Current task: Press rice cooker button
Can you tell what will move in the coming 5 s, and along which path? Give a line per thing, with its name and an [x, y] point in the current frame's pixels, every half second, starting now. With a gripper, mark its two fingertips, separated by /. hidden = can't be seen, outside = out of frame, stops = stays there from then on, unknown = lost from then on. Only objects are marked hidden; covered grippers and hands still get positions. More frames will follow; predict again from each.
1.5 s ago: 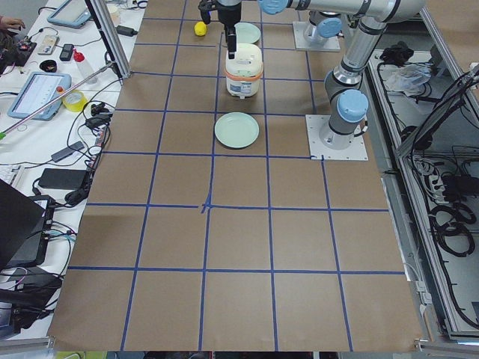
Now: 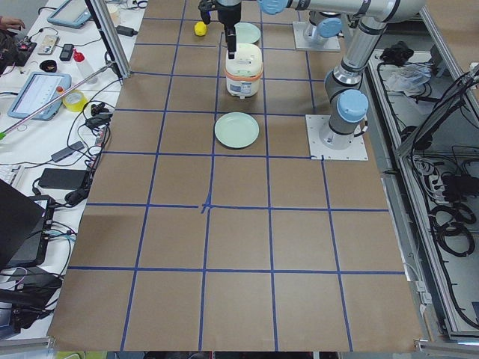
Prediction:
right gripper: outside outside outside outside outside [235, 26]/[235, 24] [241, 33]/[241, 32] [244, 39]/[244, 37] [244, 42]/[244, 40] stops

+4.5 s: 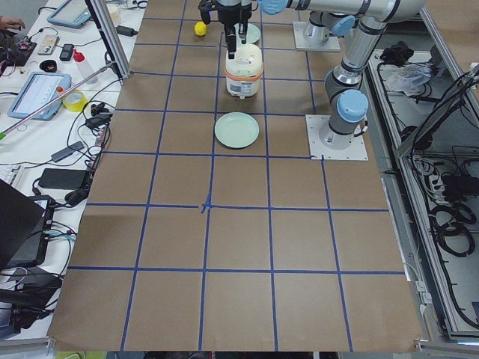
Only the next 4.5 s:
white rice cooker with orange handle: [244, 70] [244, 70] [244, 70] [244, 69] [244, 64] [244, 60] stops
right gripper: [243, 44]/[243, 43] [243, 45]/[243, 44] [243, 46]/[243, 44] [242, 43]/[242, 41] [238, 35]/[238, 33] [233, 25]/[233, 24] outside outside outside outside

